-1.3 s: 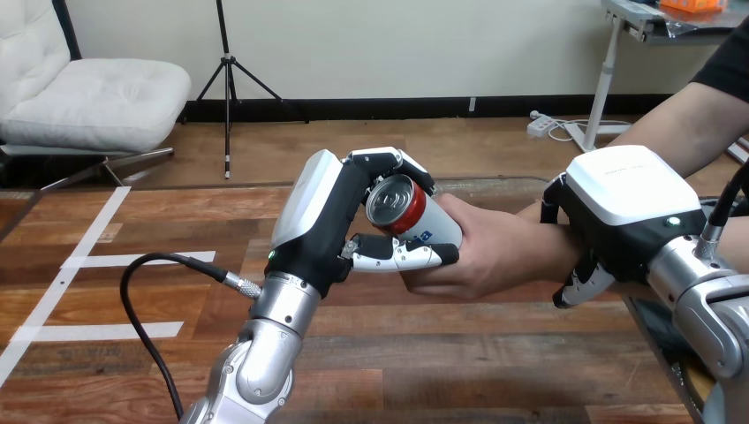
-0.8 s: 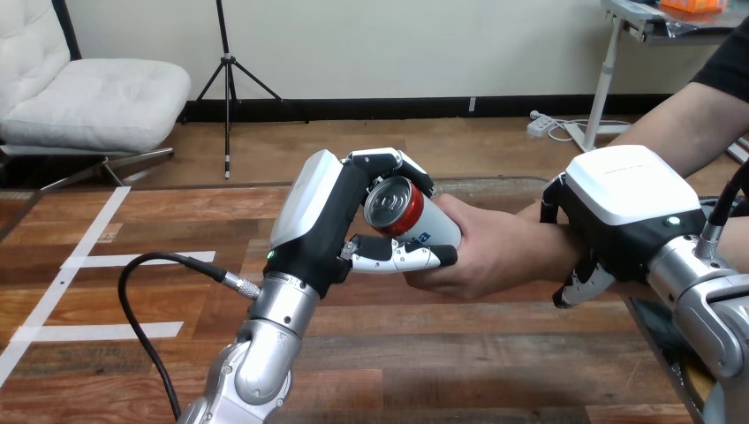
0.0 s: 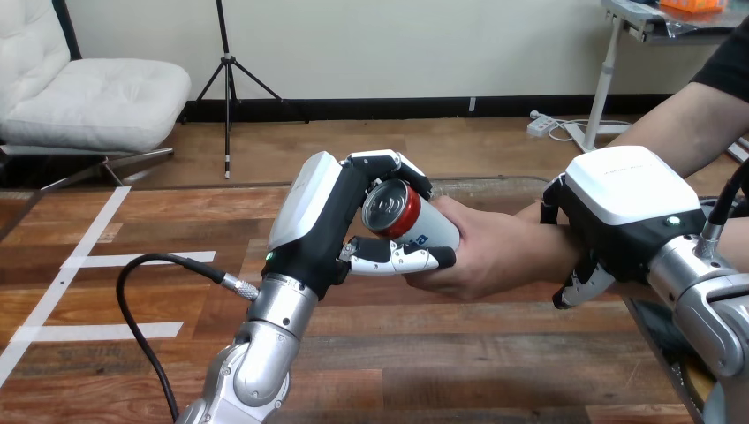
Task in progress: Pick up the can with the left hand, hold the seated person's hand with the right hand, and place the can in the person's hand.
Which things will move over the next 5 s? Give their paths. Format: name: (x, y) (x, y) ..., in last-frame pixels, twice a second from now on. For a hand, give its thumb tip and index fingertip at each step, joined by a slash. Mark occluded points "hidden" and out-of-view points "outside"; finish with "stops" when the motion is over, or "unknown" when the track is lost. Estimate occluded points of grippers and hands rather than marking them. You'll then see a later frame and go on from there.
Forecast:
right robot hand: (557, 303)/(547, 227) (556, 303)/(547, 228) (556, 305)/(545, 228) (556, 305)/(546, 229) (556, 306)/(545, 229) (556, 307)/(538, 225) (556, 308)/(531, 221) (552, 310)/(522, 220) (546, 313)/(512, 219) (539, 309)/(501, 209) (533, 307)/(494, 204)
human hand: (431, 200)/(405, 272) (428, 203)/(404, 274) (427, 203)/(403, 274) (427, 203)/(403, 274) (427, 204)/(403, 275) (427, 208)/(403, 279) (427, 213)/(403, 282) stops

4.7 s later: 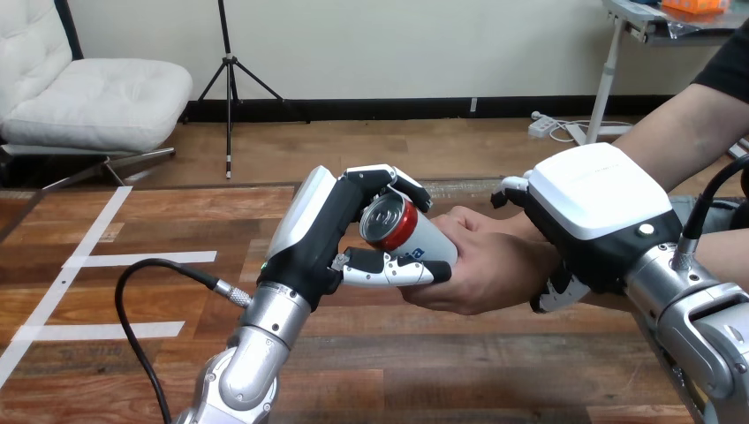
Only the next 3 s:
white and red can: (408, 233) (408, 230) (407, 228) (409, 233) (414, 233) (419, 230) (424, 228)
left robot hand: (447, 272)/(427, 207) (443, 269)/(429, 199) (440, 267)/(427, 186) (436, 274)/(422, 190) (429, 280)/(412, 185) (422, 287)/(400, 177) (414, 293)/(387, 170)
right robot hand: (536, 306)/(496, 204) (531, 309)/(493, 205) (523, 312)/(487, 206) (519, 299)/(487, 193) (511, 300)/(480, 194) (503, 305)/(472, 197) (494, 310)/(463, 200)
human hand: (429, 218)/(403, 287) (429, 215)/(403, 283) (429, 211)/(401, 279) (429, 214)/(400, 275) (434, 213)/(400, 268) (440, 212)/(400, 261) (446, 211)/(400, 254)

